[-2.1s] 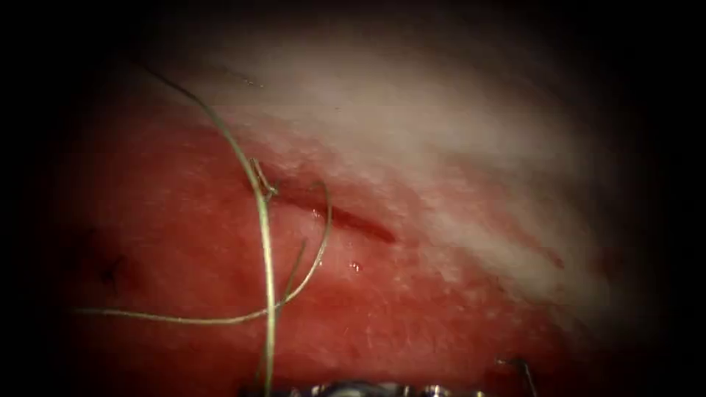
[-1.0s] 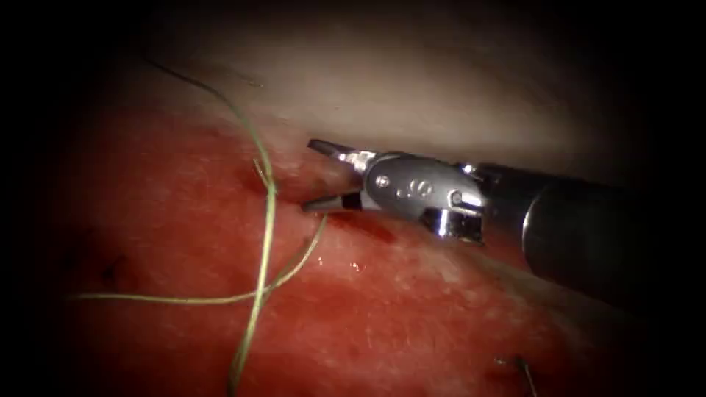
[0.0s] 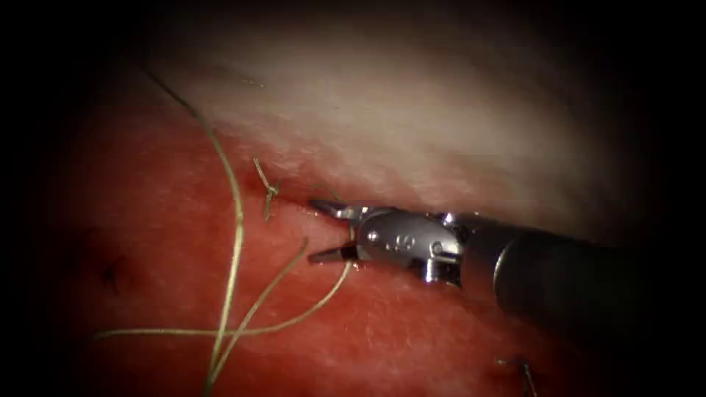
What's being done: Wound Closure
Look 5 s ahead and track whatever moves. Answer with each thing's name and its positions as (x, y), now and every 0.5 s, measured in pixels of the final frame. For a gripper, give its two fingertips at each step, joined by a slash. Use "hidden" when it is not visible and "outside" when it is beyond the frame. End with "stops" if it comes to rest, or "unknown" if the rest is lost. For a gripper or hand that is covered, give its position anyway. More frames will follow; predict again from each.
green suture thread: (240, 276) (244, 280) (249, 273) (256, 267) (302, 265) (334, 263) (336, 264) (353, 226) (363, 183) (347, 178) (331, 182)
right gripper: (309, 203)/(308, 259) (304, 232)/(305, 283) (306, 286)/(306, 308) outside (297, 345)/(297, 396) (309, 295)/(307, 351) (301, 256)/(300, 285) (296, 308)/(295, 319) (301, 364)/(300, 375) outside (306, 246)/(306, 303)

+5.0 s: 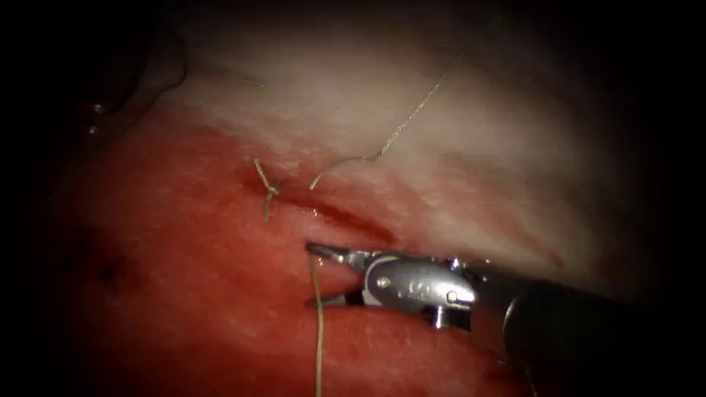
green suture thread: (331, 182) (320, 182) (292, 187) (303, 198) (303, 200) (303, 201) (302, 204) (301, 207) (299, 210) stops
curved suture needle: (137, 79) (157, 84) (172, 90) (172, 92) (172, 90) (172, 89) (173, 89) (173, 89) (174, 88) (176, 81) (179, 75)
left gripper: (103, 108)/(95, 130) (129, 111)/(121, 131) (146, 118)/(140, 137) (146, 118)/(139, 137) (146, 116)/(140, 134) (146, 114)/(140, 132) (146, 114)/(141, 133) (146, 114)/(141, 133) (147, 112)/(142, 132) (149, 106)/(143, 124) (152, 99)/(146, 116)
right gripper: (306, 246)/(306, 303) (301, 264)/(300, 273) (292, 336)/(291, 347) (280, 378)/(280, 389) (284, 358)/(286, 394) (288, 336)/(291, 392) (296, 310)/(298, 367) (303, 283)/(305, 341) (313, 250)/(312, 307) (335, 193)/(322, 240) (350, 144)/(327, 180)

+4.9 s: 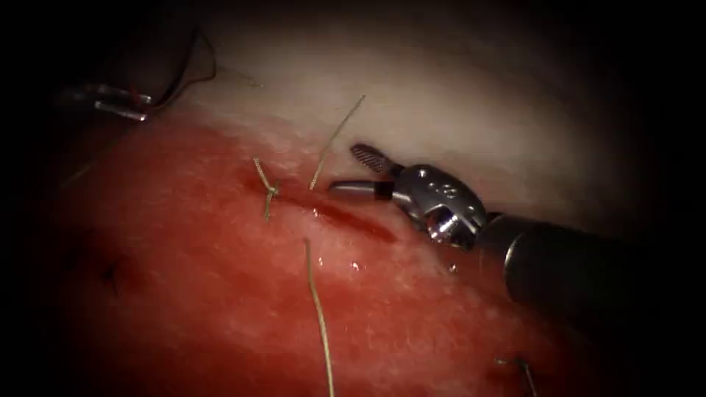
green suture thread: (292, 210) (303, 221) (309, 226) (309, 226) (309, 226) (289, 222) (259, 215) (258, 214) (254, 212) stops
curved suture needle: (179, 76) (182, 69) (188, 64) (193, 66) (214, 74) (231, 81) (228, 82) (228, 84) stops
left gripper: (151, 100)/(145, 118) (156, 94)/(150, 110) (159, 94)/(153, 109) (166, 95)/(160, 111) (182, 84)/(178, 115) (186, 64)/(180, 128) (181, 74)/(171, 166) (214, 137)/(205, 226) (263, 209)/(253, 282) (312, 281)/(301, 339) (347, 332)/(336, 379)
right gripper: (353, 148)/(330, 185) (338, 128)/(313, 161) (314, 129)/(306, 144) (315, 123)/(304, 148) (340, 140)/(328, 182) (369, 161)/(362, 211) (381, 163)/(375, 215) (383, 167)/(379, 219) (381, 170)/(378, 222) (379, 172)/(377, 225) (375, 176)/(373, 229)

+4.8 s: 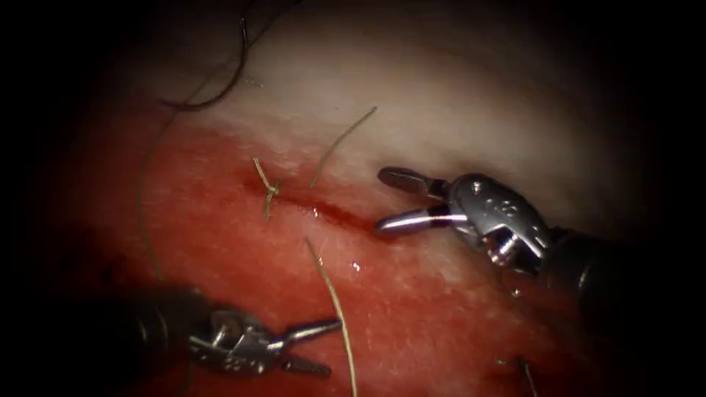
curved suture needle: (228, 86) (236, 91) (242, 94) (246, 97) (249, 99) stops
left gripper: (341, 324)/(330, 373) (356, 343)/(345, 388) (380, 359)/(368, 396) (379, 376)/(368, 396) (356, 387)/(351, 396) (332, 341)/(329, 354) (319, 294)/(316, 306) (316, 288)/(313, 300) (314, 290)/(311, 302) (313, 288)/(310, 301) (308, 277)/(295, 319)
right gripper: (378, 174)/(376, 227) (371, 179)/(368, 232) (369, 180)/(366, 234) (365, 181)/(363, 233) (358, 185)/(355, 238) (336, 207)/(337, 270) (303, 207)/(308, 267) (271, 217)/(280, 277) (269, 220)/(279, 280) (261, 231)/(268, 272) (259, 242)/(261, 254)

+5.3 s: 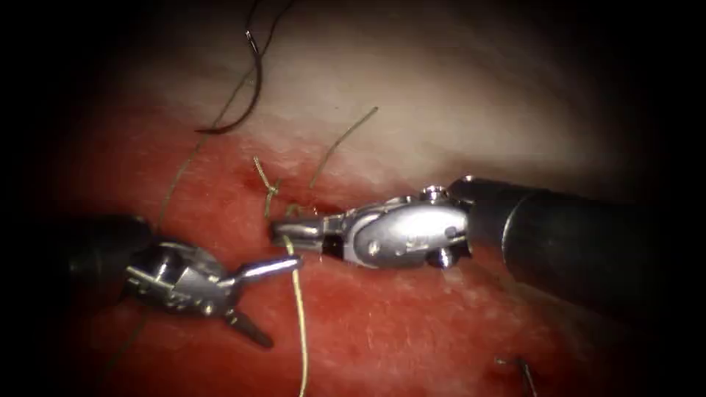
green suture thread: (245, 221) (253, 220) (262, 219) (270, 218) (270, 218) (270, 218) (248, 217) (235, 208) (227, 196) (228, 191) (245, 196)
left gripper: (301, 261)/(271, 345) (324, 283)/(297, 354) (346, 304)/(323, 362) (368, 325)/(349, 371) (375, 361)/(361, 384) (382, 396)/(373, 396) (275, 341)/(272, 351) (187, 297)/(184, 308) (161, 264)/(158, 275) (162, 248)/(160, 258) (223, 217)/(221, 226)
right gripper: (271, 229)/(272, 239) (293, 202)/(293, 212) (315, 175)/(314, 184) (336, 148)/(335, 157) (335, 148)/(334, 157) (334, 148)/(333, 157) (339, 171)/(338, 180) (348, 201)/(349, 229) (341, 201)/(345, 250) (315, 193)/(318, 220) (278, 194)/(280, 204)

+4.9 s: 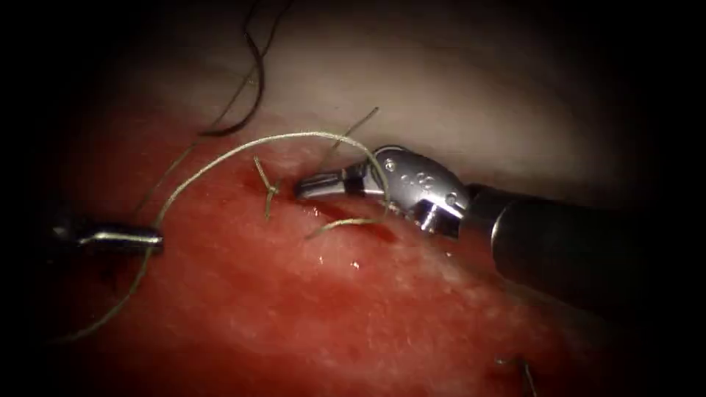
green suture thread: (229, 187) (250, 205) (256, 215) (250, 226) (245, 214) (249, 184) (260, 161) (264, 157) (264, 161) (263, 165) (261, 173)
left gripper: (163, 235)/(161, 245) (245, 235)/(243, 244) (274, 257)/(271, 267) (278, 290)/(275, 301) (277, 245)/(273, 258) (286, 177)/(282, 189) (302, 138)/(298, 150) (301, 142)/(297, 153) (287, 167)/(283, 176) (273, 191)/(270, 199) (274, 211)/(270, 220)
right gripper: (295, 187)/(297, 196) (266, 174)/(269, 206) (252, 150)/(255, 210) (263, 149)/(257, 205) (259, 172)/(257, 228) (247, 204)/(250, 262) (251, 222)/(262, 281) (266, 211)/(277, 268) (280, 186)/(287, 242) (294, 162)/(297, 215) (300, 154)/(298, 204)

